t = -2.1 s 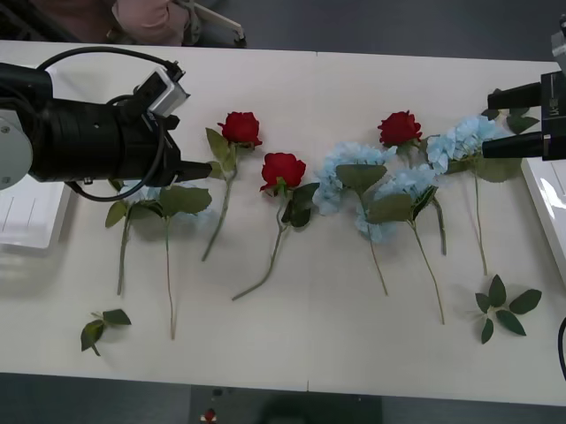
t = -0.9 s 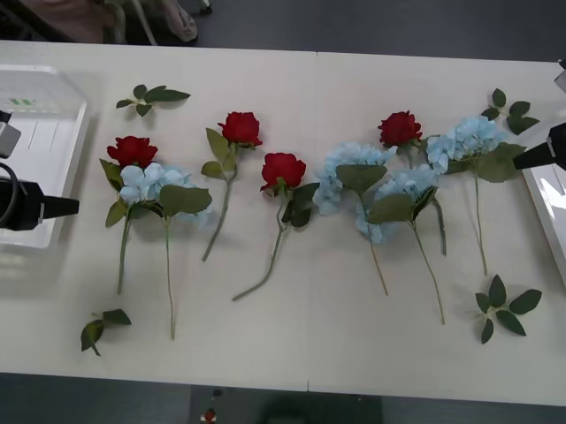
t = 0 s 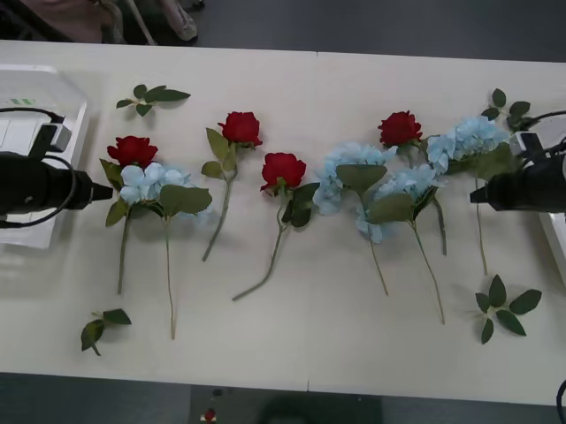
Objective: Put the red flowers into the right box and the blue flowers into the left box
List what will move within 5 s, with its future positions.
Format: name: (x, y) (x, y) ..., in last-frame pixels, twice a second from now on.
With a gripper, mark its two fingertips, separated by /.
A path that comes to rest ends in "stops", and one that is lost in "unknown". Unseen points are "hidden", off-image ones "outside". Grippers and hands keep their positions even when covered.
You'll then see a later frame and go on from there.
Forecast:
red rose: (126, 193) (127, 193) (127, 193) (123, 192) (121, 181) (148, 132) (196, 68) (278, 33) (330, 26) (365, 26) (366, 26)
blue hydrangea: (475, 168) (475, 168) (475, 168) (475, 165) (482, 146) (487, 143) (473, 168) stops
robot's left gripper: (108, 193)/(67, 188) (142, 187)/(103, 181) (151, 199)/(112, 190) (135, 195)/(116, 190) (124, 193)/(124, 192) (154, 131)/(154, 131) (205, 74)/(204, 74) (301, 11)/(300, 11) outside outside outside
robot's right gripper: (476, 197)/(519, 197) (465, 201)/(508, 200) (479, 202)/(487, 202) (485, 199)/(485, 199) (494, 176)/(494, 176) (500, 178)/(503, 178) (481, 178)/(525, 179) (483, 167)/(513, 152) (475, 140)/(488, 95) (425, 121)/(435, 77) (368, 97)/(383, 60)

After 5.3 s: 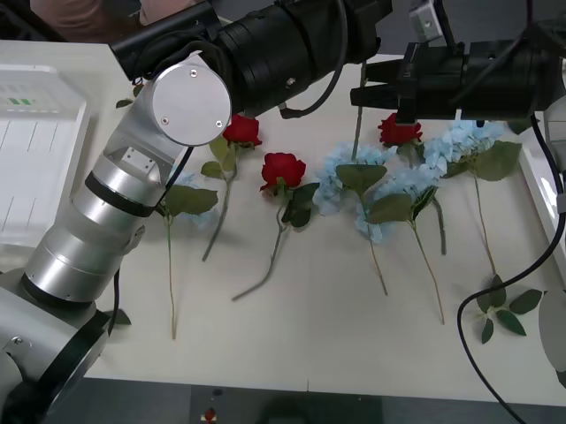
red rose: (366, 26) (369, 26) (371, 25) (424, 26) hidden hidden hidden hidden hidden hidden hidden
blue hydrangea: (171, 217) (171, 217) (171, 217) (171, 217) (171, 217) (171, 217) (171, 217) (171, 217) (177, 218) (180, 216) (151, 200)
robot's left gripper: outside outside outside outside (362, 48)/(318, 48) (203, 187)/(175, 173) (155, 237)/(118, 228) (166, 242)/(127, 237) (188, 215)/(149, 211) (192, 213)/(169, 208) (180, 205)/(178, 205)
robot's right gripper: (352, 92)/(361, 72) (356, 83)/(356, 82) (355, 82)/(355, 82) (391, 83)/(392, 83) (518, 113)/(518, 113) outside outside outside outside (497, 170)/(539, 166) (461, 186)/(503, 185)

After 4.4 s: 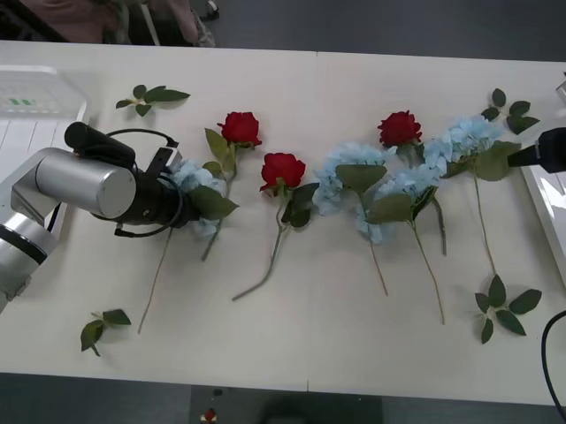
blue hydrangea: (183, 216) (169, 212) (81, 150) hidden hidden hidden (11, 157) hidden hidden (11, 157) (11, 157)
blue hydrangea: (472, 168) (472, 168) (472, 168) (472, 168) (470, 159) (456, 114) (442, 69) (408, 40) (380, 17) stops
robot's left gripper: (197, 214)/(166, 207) (180, 210)/(178, 209) (83, 151)/(80, 150) outside outside outside (120, 116)/(67, 100) (193, 128)/(145, 124) (247, 138)/(209, 136) (329, 156)/(287, 139) (395, 131)/(348, 117)
robot's right gripper: (512, 161)/(554, 157) (465, 184)/(508, 184) (459, 196)/(501, 198) (457, 202)/(499, 203) (472, 205)/(480, 205) (467, 185)/(467, 185) (450, 123)/(450, 123) (418, 93)/(418, 93) (375, 63)/(375, 63) stops

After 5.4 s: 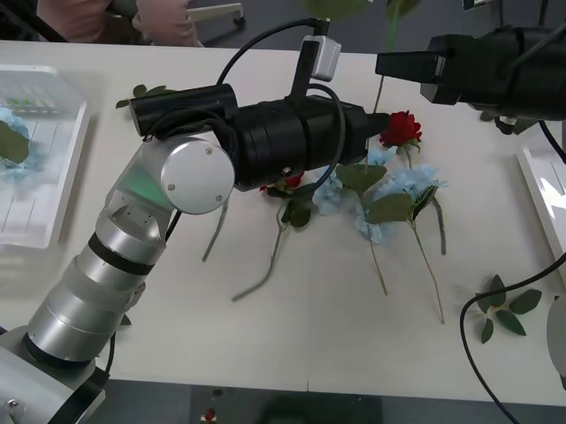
blue hydrangea: (378, 14) (385, 22) hidden hidden hidden hidden (3, 119) (3, 119) hidden (3, 119) (3, 119)
red rose: (410, 166) (410, 166) (410, 166) (410, 166) (410, 166) (410, 166) (410, 166) (410, 166) (410, 166) (415, 165) (438, 154)
robot's left gripper: (386, 118)/(365, 112) (374, 113)/(374, 113) (302, 94)/(301, 94) (88, 98)/(88, 98) outside outside outside (65, 127)/(17, 128) (176, 120)/(131, 123) (232, 127)/(190, 126) (253, 166)/(212, 156)
robot's right gripper: (376, 59)/(376, 59) (377, 60)/(376, 59) (377, 61)/(375, 58) (392, 68)/(390, 67) (464, 124)/(491, 127) (475, 153)/(518, 160) (447, 143)/(492, 144) (417, 159)/(459, 157) (396, 165)/(436, 161) (408, 167)/(428, 164) (423, 167)/(423, 167)

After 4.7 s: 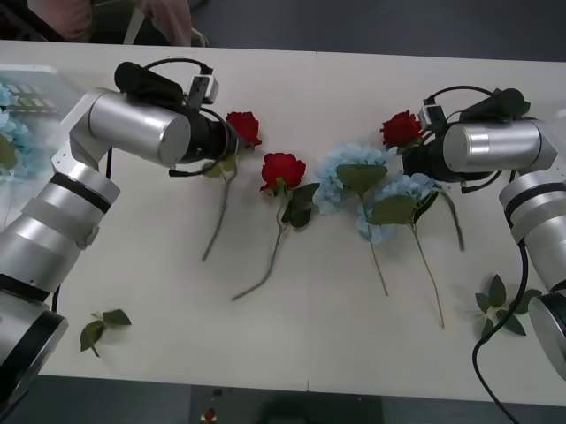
red rose: (418, 164) (452, 148) hidden hidden hidden hidden (562, 168) (562, 168) (562, 168) hidden hidden
red rose: (230, 168) (230, 168) (230, 168) (231, 169) (230, 162) (246, 131) (238, 114) (199, 139) (182, 172) stops
robot's left gripper: (242, 143)/(200, 138) (253, 178)/(214, 167) (249, 181)/(216, 172) (234, 179)/(233, 179) (233, 175)/(232, 174) (263, 113)/(263, 113) (229, 111)/(229, 111) (213, 121)/(184, 108) (212, 149)/(169, 126) (211, 187)/(174, 162) (217, 181)/(180, 160)
robot's right gripper: (415, 166)/(421, 165) (451, 149)/(451, 149) outside outside outside outside outside (534, 127)/(563, 106) (506, 136)/(528, 110) (486, 185)/(513, 172) (445, 217)/(478, 210)

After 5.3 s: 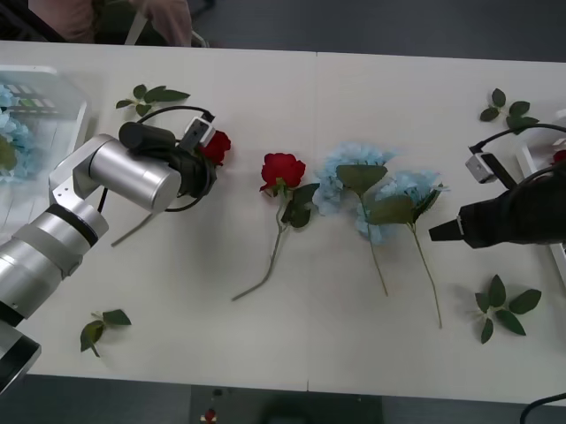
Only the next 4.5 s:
red rose: (182, 172) (190, 176) (190, 174) (248, 102) (335, 49) (385, 33) (391, 31) stops
blue hydrangea: (404, 222) (404, 222) (404, 222) (403, 220) (407, 216) (412, 213) stops
robot's left gripper: (212, 177)/(189, 164) (206, 173)/(202, 170) (205, 172)/(205, 172) (255, 91)/(254, 91) (345, 15)/(344, 15) outside outside stops
robot's right gripper: (433, 235)/(466, 226) (401, 257)/(435, 243) (415, 265)/(428, 259) (421, 256)/(421, 256) (427, 245)/(428, 244) (415, 229)/(444, 216) (431, 182)/(456, 150) (425, 123)/(446, 90) (384, 87)/(406, 62) (358, 74)/(376, 58)

